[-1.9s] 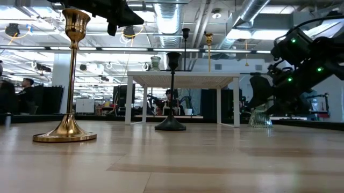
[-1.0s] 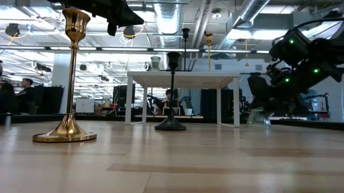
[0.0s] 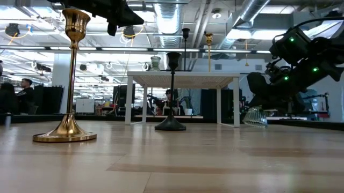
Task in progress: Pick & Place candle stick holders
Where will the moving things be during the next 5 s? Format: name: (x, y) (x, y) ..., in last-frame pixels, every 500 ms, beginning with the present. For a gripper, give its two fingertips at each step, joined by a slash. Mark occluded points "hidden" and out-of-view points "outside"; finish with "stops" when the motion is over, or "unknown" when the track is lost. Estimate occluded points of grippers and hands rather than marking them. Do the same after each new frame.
ribbed clear glass candle holder: (257, 113) (259, 95) (261, 77) (252, 55) (231, 35) (195, 32) (168, 36) (155, 43) (152, 51) (153, 52) (154, 53)
robot's right gripper: (250, 108)/(256, 111) (250, 100)/(256, 101) (255, 76)/(261, 77) (248, 43)/(253, 45) (225, 30)/(230, 32) (187, 24)/(191, 27) (160, 25)/(164, 28) (147, 42)/(151, 45) (146, 43)/(150, 47) (147, 45)/(151, 48) (148, 48)/(152, 51)

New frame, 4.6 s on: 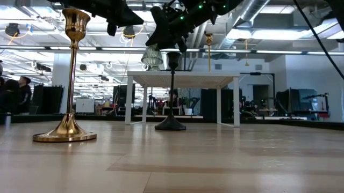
ribbed clear glass candle holder: (153, 52) (155, 54) (156, 56) (160, 60) (158, 59) stops
robot's left gripper: (143, 23)/(143, 22) (141, 30)/(141, 30) (141, 34)/(141, 33) stops
robot's right gripper: (147, 45)/(151, 48) (149, 49)/(152, 51) (149, 49)/(153, 52) (154, 56)/(158, 58) (153, 55)/(159, 58) (153, 55)/(159, 58) (152, 54)/(160, 58) (157, 39)/(165, 45) (168, 27)/(175, 35) (165, 49)/(165, 49) (163, 52)/(163, 52)

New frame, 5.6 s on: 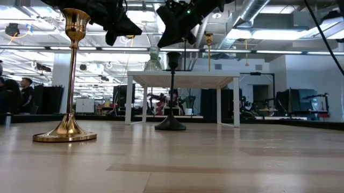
robot's right gripper: (158, 46)/(158, 46) (160, 48)/(160, 48) (180, 12)/(180, 12) (200, 5)/(200, 5) (219, 25)/(219, 25) (231, 65)/(231, 65) (212, 77)/(212, 77) (203, 102)/(203, 102) (186, 103)/(187, 103) (178, 97)/(183, 102) (171, 86)/(178, 94)

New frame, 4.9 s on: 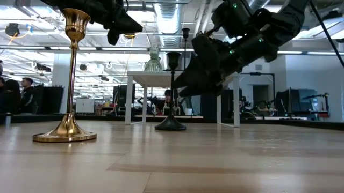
black candlestick holder: (171, 92) (171, 92) (172, 92) (162, 83) (157, 35) (178, 26) (184, 42) (186, 49) stops
robot's right gripper: (172, 87)/(179, 95) (165, 76)/(171, 84) (168, 81)/(170, 84) (161, 71)/(161, 72) (155, 28)/(155, 28) (181, 11)/(181, 11) (182, 35)/(182, 35) (184, 45)/(184, 45) stops

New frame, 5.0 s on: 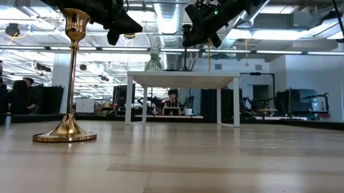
robot's left gripper: (141, 30)/(141, 29) (141, 30)/(141, 29) (141, 30)/(141, 29) (141, 30)/(141, 29) (119, 12)/(119, 12) (101, 15)/(101, 15) (86, 28)/(86, 28) (51, 72)/(51, 72) (50, 100)/(49, 100) (52, 90)/(51, 90) (48, 116)/(48, 116)
robot's right gripper: (184, 45)/(184, 45) (182, 44)/(184, 46) (181, 42)/(187, 47) (204, 21)/(208, 28) (225, 0)/(225, 1) (224, 6)/(224, 6) stops

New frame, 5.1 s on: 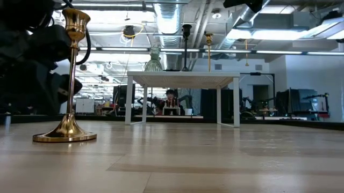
gold candlestick holder: (70, 77) (70, 77) (70, 77) (71, 77) (71, 77) (78, 70) (89, 58) (101, 47) (134, 16) (159, 6) (159, 5)
robot's left gripper: (51, 117)/(50, 117) (53, 119)/(53, 119) (65, 111)/(55, 109) (83, 110)/(56, 103) (88, 128)/(64, 119) (83, 121)/(76, 118) (89, 102)/(87, 99) (104, 63)/(104, 61) (139, 30)/(140, 29) (164, 16)/(164, 15) (164, 15)/(164, 14)
robot's right gripper: (224, 6)/(224, 6) (224, 6)/(224, 6) (224, 6)/(224, 6) (224, 6)/(224, 6) (225, 8)/(225, 8) (225, 8)/(225, 8) (227, 11)/(227, 11) (227, 15)/(227, 15) outside outside outside

